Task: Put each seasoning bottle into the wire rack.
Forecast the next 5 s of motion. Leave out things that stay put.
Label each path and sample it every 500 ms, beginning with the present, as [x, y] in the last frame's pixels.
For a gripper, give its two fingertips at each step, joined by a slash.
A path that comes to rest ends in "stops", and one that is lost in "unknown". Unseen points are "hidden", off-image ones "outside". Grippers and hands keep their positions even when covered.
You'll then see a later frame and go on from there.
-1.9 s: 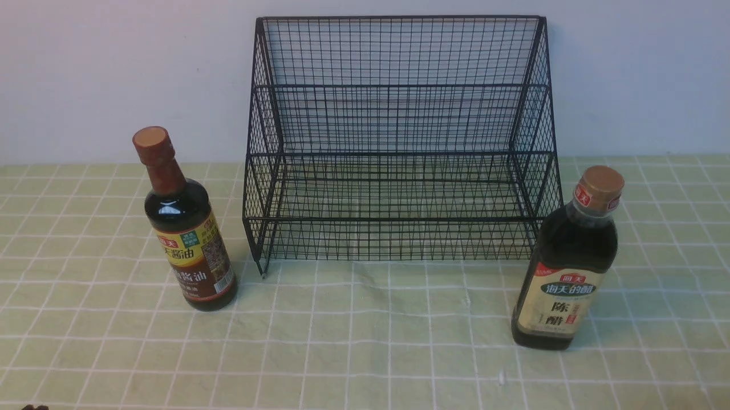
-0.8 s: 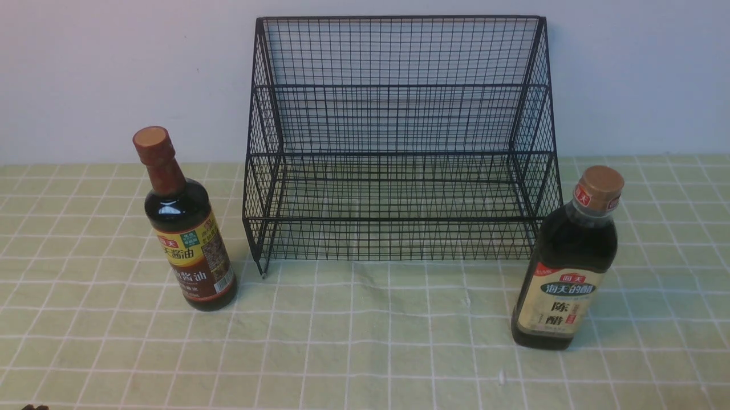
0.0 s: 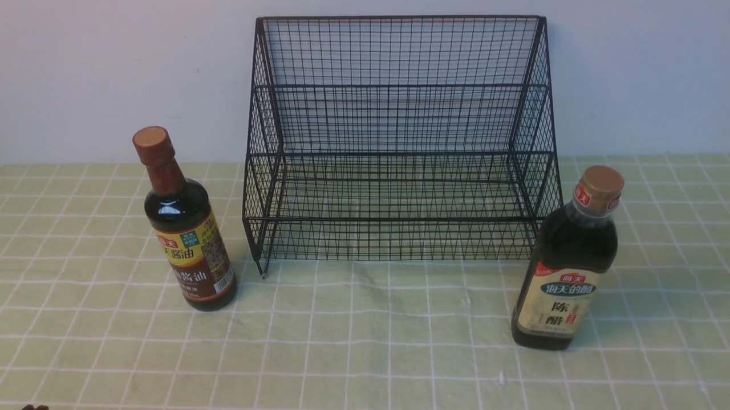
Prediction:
square vinegar bottle with beige label: [568, 262] [568, 262] [568, 262] [570, 262] [580, 261] [627, 190] [630, 76] [545, 59] [504, 115] [497, 120] [496, 119]
right gripper: outside [646, 203]/[631, 133] [548, 179]/[605, 135] [554, 187]/[599, 160] [568, 192]/[605, 171] [614, 104]/[648, 85] outside [473, 2]/[498, 0] [466, 42]/[491, 20] [482, 35]/[486, 13] outside

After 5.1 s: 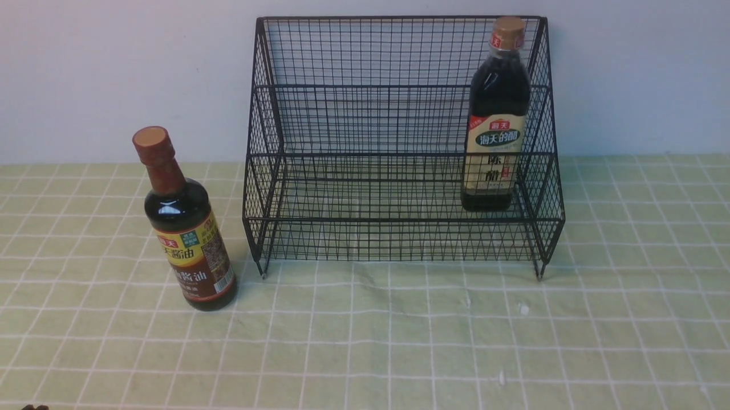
left gripper: [30, 405]/[43, 407] [30, 405]/[43, 407] [30, 405]/[43, 407] [30, 405]/[43, 407] [30, 405]/[43, 407] [30, 405]/[43, 407] [30, 405]/[43, 407] outside outside [99, 102]/[160, 112] [137, 126]/[204, 136]

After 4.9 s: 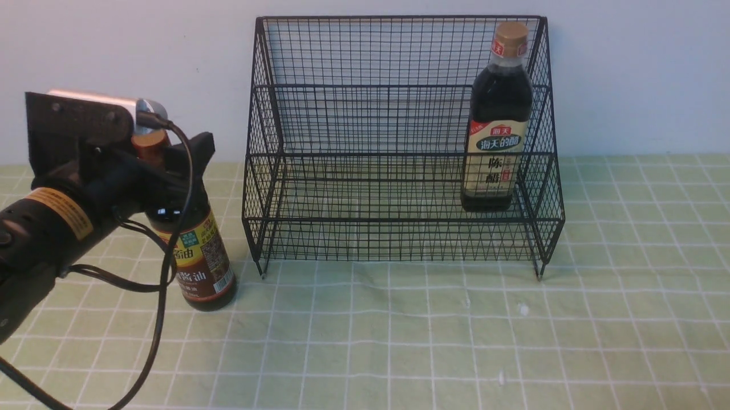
soy sauce bottle with yellow-brown label: [185, 227] [159, 213] [126, 161] [141, 36] [284, 33] [327, 82] [330, 100] [332, 119] [333, 130] stops
left gripper: [139, 128]/[209, 139] [130, 118]/[183, 126] [123, 110]/[163, 116] outside outside [341, 0]/[366, 7] [343, 10]/[368, 20] [345, 20]/[371, 32] [347, 26]/[372, 40] outside outside

